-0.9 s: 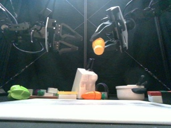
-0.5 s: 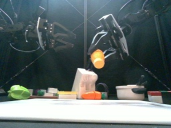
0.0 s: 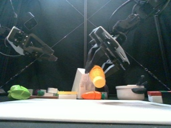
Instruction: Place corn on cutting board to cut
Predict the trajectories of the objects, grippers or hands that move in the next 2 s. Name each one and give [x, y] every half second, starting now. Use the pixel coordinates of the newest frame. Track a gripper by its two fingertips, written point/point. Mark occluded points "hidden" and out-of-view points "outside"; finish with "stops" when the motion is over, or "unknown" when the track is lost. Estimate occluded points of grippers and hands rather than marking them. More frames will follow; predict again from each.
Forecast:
yellow toy corn cob: [97, 76] [96, 86] [99, 93] [92, 94] [95, 94]
left gripper: [54, 52]/[57, 59] [48, 55]/[53, 62] stops
right gripper: [86, 72]/[99, 80] [84, 83]/[100, 90] [87, 92]/[105, 98] [83, 89]/[103, 102] [84, 89]/[104, 102]

